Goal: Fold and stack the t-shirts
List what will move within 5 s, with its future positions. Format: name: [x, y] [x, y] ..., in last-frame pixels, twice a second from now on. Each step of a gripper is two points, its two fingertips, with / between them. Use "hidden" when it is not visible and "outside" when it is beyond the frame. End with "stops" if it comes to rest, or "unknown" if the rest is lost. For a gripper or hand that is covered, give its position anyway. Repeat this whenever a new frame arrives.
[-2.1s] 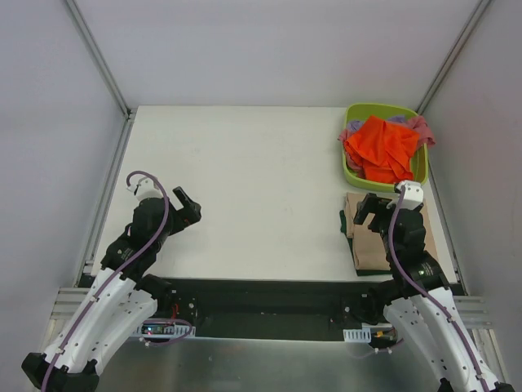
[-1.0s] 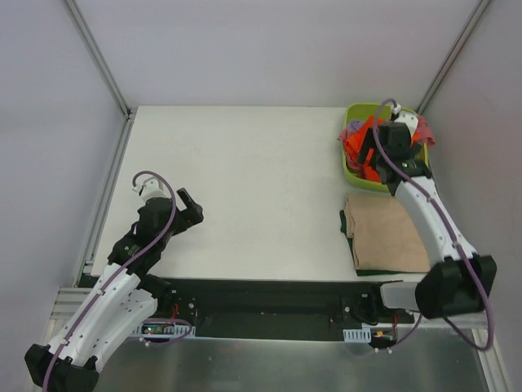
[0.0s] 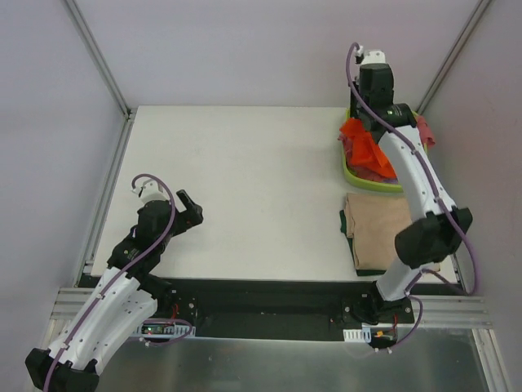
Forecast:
orange t-shirt: [374, 144] [274, 138] [228, 169] [254, 198] [254, 198] [253, 199] [244, 202] [235, 206] [234, 207] [234, 207] [232, 210]
robot's left gripper: [173, 218]/[200, 207] [175, 216]/[201, 206] [172, 217]/[197, 206] [180, 223]/[205, 211] [207, 208]/[222, 201] [218, 203]/[221, 201] [208, 192]/[209, 191] [197, 194]/[198, 193] [196, 197]/[197, 197] [193, 197]/[194, 197] [163, 166]/[164, 165]
robot's right gripper: [362, 105]/[362, 105] [274, 68]/[274, 68] [270, 122]/[275, 119] [320, 184]/[350, 181] [325, 208]/[355, 205] [326, 211]/[355, 208] [327, 211]/[356, 207] [301, 221]/[327, 211] [277, 210]/[295, 201] [293, 198]/[293, 198] [333, 157]/[333, 157]

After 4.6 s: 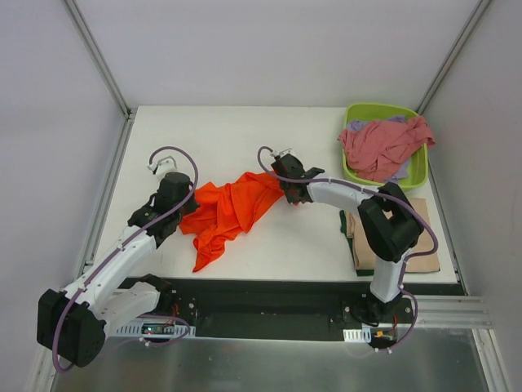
orange t-shirt: [234, 207] [231, 211] [228, 214] [231, 217] [251, 217] [248, 229] [248, 228] [248, 223] [245, 201] [241, 190] [241, 189]
robot's left gripper: [190, 198]/[191, 198] [154, 159]/[155, 159] [89, 138]/[90, 138] [64, 113]/[66, 114] [178, 116]/[208, 117] [176, 140]/[205, 139] [172, 203]/[199, 194] [177, 198]/[201, 187] [177, 162]/[199, 149] [179, 143]/[199, 131] [172, 185]/[194, 169]
robot's right gripper: [297, 195]/[297, 195] [343, 151]/[343, 151] [390, 150]/[390, 150] [393, 147]/[393, 147] [314, 145]/[334, 139] [306, 153]/[333, 147] [292, 206]/[317, 204] [291, 198]/[315, 197] [290, 173]/[313, 175] [288, 165]/[311, 167] [302, 195]/[328, 195]

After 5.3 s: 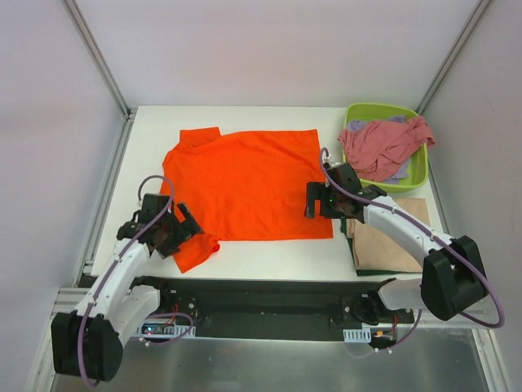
robot's left gripper: [179, 247]/[202, 230] [175, 274]/[193, 256] [178, 270]/[185, 263] [183, 264]/[183, 263] [171, 253]/[172, 252] [164, 248]/[165, 248] [164, 249]/[165, 248] [164, 249]/[165, 248] [167, 243]/[167, 242] [172, 225]/[173, 225] [169, 200]/[169, 199]
robot's right gripper: [306, 214]/[332, 214] [304, 212]/[329, 212] [306, 212]/[331, 212] [307, 213]/[333, 212] [304, 234]/[330, 231] [309, 242]/[335, 241] [315, 240]/[333, 240] [320, 238]/[325, 238] [318, 243]/[318, 243] [312, 233]/[312, 233] [313, 214]/[313, 214]

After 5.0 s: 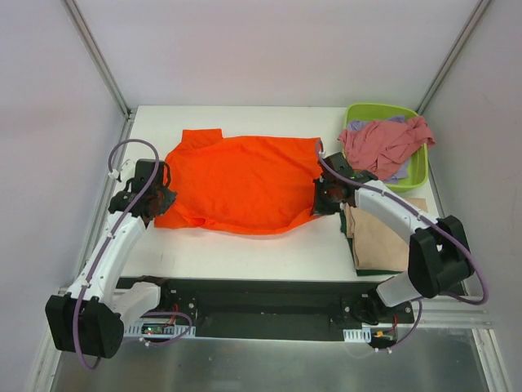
orange t-shirt: [240, 184] [241, 177] [242, 175] [243, 173] [243, 174] [244, 183] [243, 205] stops
robot's left gripper: [169, 200]/[169, 199] [169, 178]/[169, 177] [176, 165]/[177, 165] [168, 163]/[191, 146] [181, 193]/[203, 176] [175, 217]/[197, 201] [164, 244]/[186, 224] [195, 223]/[218, 208] [213, 217]/[236, 204] [206, 207]/[230, 195] [177, 145]/[201, 132]
robot's right gripper: [313, 214]/[313, 214] [314, 197]/[314, 197] [316, 186]/[317, 187] [313, 176]/[334, 179] [292, 190]/[316, 189] [299, 212]/[322, 212] [303, 233]/[327, 233] [303, 227]/[328, 226] [307, 223]/[332, 223] [312, 205]/[339, 206] [307, 179]/[334, 180]

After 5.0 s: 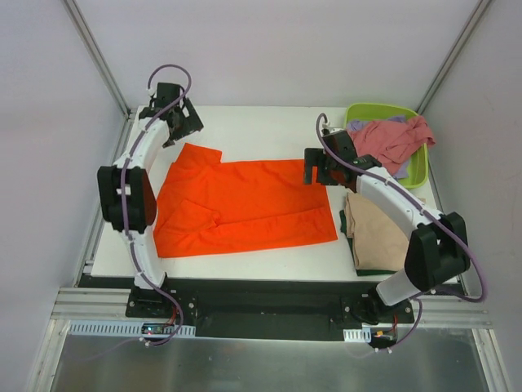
robot's left gripper: [176, 142]/[200, 130] [179, 134]/[199, 131] [182, 142]/[197, 141] [189, 144]/[194, 143] [188, 144]/[189, 144] [188, 144]/[188, 144] [184, 144]/[185, 143] [184, 146]/[185, 146] [184, 159]/[185, 159] [180, 161]/[181, 161] [172, 187]/[173, 186]
robot's right gripper: [307, 179]/[333, 180] [307, 180]/[334, 180] [309, 190]/[335, 190] [309, 190]/[335, 189] [303, 151]/[327, 152] [313, 152]/[328, 155] [314, 154]/[320, 156] [314, 154]/[314, 154] [312, 153]/[312, 153] [312, 162]/[312, 162] [316, 171]/[316, 171]

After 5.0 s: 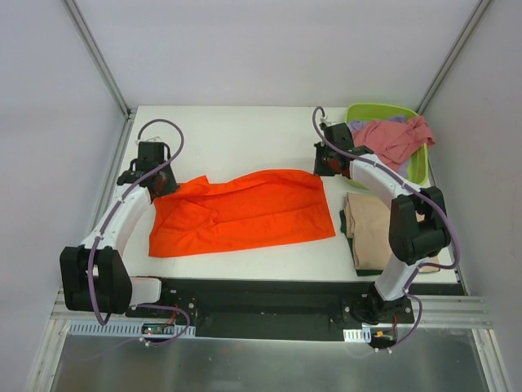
orange t-shirt: [242, 215] [242, 218] [242, 219] [242, 220] [242, 220] [242, 217] [241, 208] [246, 198] [249, 194] stops
robot's left gripper: [172, 188]/[173, 188] [170, 202]/[171, 202] [172, 216]/[172, 215] [158, 225]/[176, 210] [184, 220]/[207, 205] [188, 221]/[211, 206] [209, 164]/[229, 149] [260, 136]/[274, 121] [257, 118]/[274, 103] [224, 168]/[247, 162] [212, 259]/[236, 254]
robot's right gripper: [316, 172]/[316, 172] [318, 173]/[318, 173] [318, 173]/[318, 173] [321, 183]/[340, 184] [302, 189]/[325, 191] [287, 199]/[308, 201] [273, 231]/[295, 230] [242, 257]/[262, 250] [262, 224]/[285, 216] [287, 242]/[310, 237] [273, 259]/[297, 250]

